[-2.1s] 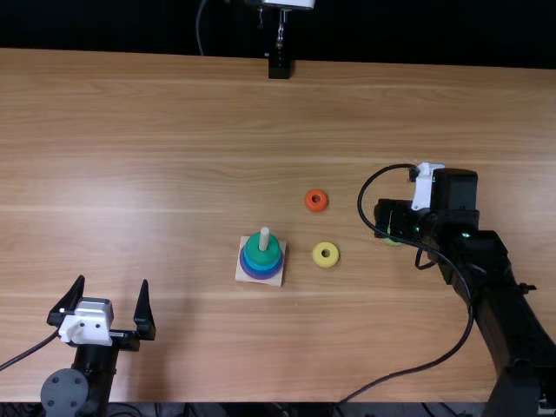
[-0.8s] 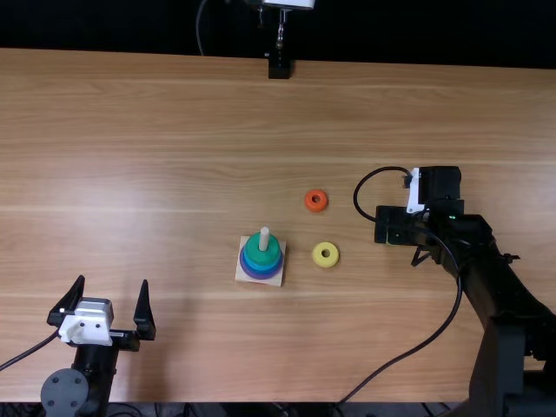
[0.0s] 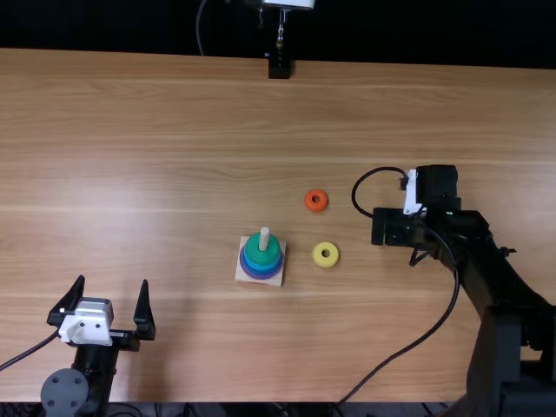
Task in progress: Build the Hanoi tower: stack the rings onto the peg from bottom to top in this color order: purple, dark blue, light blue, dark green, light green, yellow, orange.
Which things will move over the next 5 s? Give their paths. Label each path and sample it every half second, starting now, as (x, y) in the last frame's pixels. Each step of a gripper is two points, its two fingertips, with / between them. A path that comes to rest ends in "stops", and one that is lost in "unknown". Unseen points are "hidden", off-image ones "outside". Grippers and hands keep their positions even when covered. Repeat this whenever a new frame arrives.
robot's right gripper: (374, 223)/(422, 225) (375, 225)/(421, 227) (384, 227)/(411, 228) (386, 225)/(415, 226) (354, 213)/(384, 208) (307, 210)/(337, 198) (273, 219)/(303, 205) (258, 229)/(288, 214) (247, 236)/(277, 220) stops

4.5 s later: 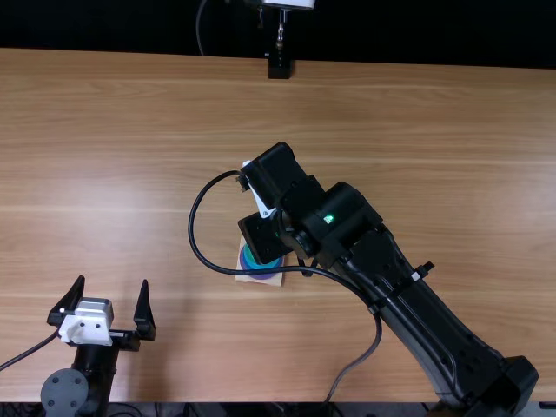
robot's right gripper: (247, 236)/(277, 220) (246, 236)/(276, 220) (246, 236)/(276, 220) (245, 237)/(274, 222) (241, 239)/(277, 220) (217, 206)/(264, 183) (266, 166)/(318, 152) (282, 212)/(329, 198) (294, 248)/(339, 233) (298, 259)/(343, 244) (310, 256)/(333, 248)

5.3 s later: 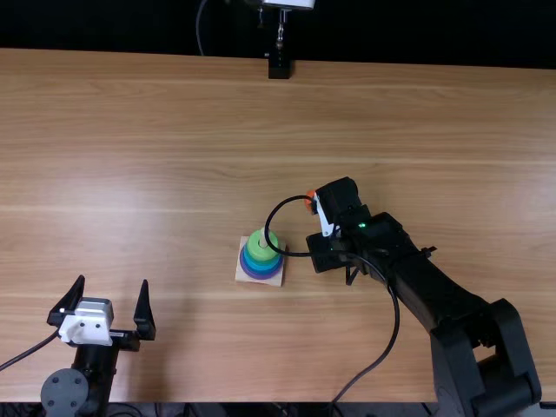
robot's right gripper: (312, 251)/(336, 244) (307, 219)/(332, 212) (314, 200)/(341, 192) (288, 206)/(316, 193) (263, 224)/(289, 207) (257, 229)/(283, 211) (253, 231)/(279, 212) (254, 234)/(280, 216) (254, 236)/(280, 217) (249, 231)/(275, 213) (248, 232)/(273, 214)

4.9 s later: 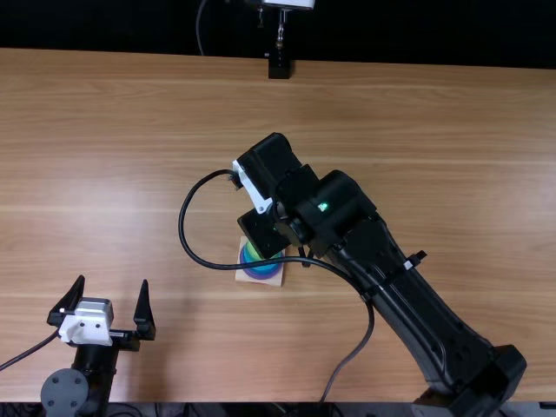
robot's right gripper: (248, 232)/(273, 214) (251, 240)/(276, 222) (239, 242)/(273, 216) (200, 194)/(245, 164) (255, 148)/(305, 130) (273, 167)/(322, 151) (281, 201)/(327, 187) (286, 196)/(332, 183) (288, 200)/(333, 187) (290, 199)/(329, 188) (299, 198)/(320, 193)

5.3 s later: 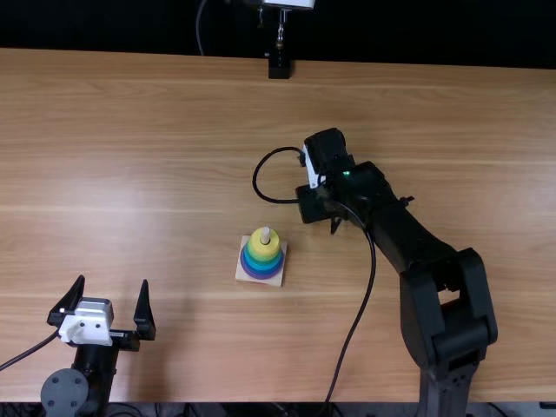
robot's right gripper: (302, 205)/(323, 199) (311, 214)/(333, 208) (295, 203)/(319, 194) (270, 208)/(294, 196) (262, 214)/(286, 200) (250, 230)/(273, 214) stops

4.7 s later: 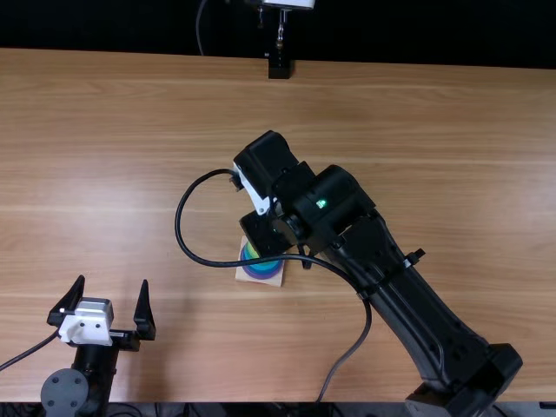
robot's right gripper: (252, 235)/(275, 220) (251, 234)/(274, 219) (251, 234)/(274, 219) (251, 234)/(274, 218) (246, 229)/(269, 214) (248, 234)/(271, 219) (241, 240)/(278, 215) (242, 147)/(291, 127) (413, 87)/(489, 78) (424, 229)/(499, 221) (430, 276)/(503, 274)

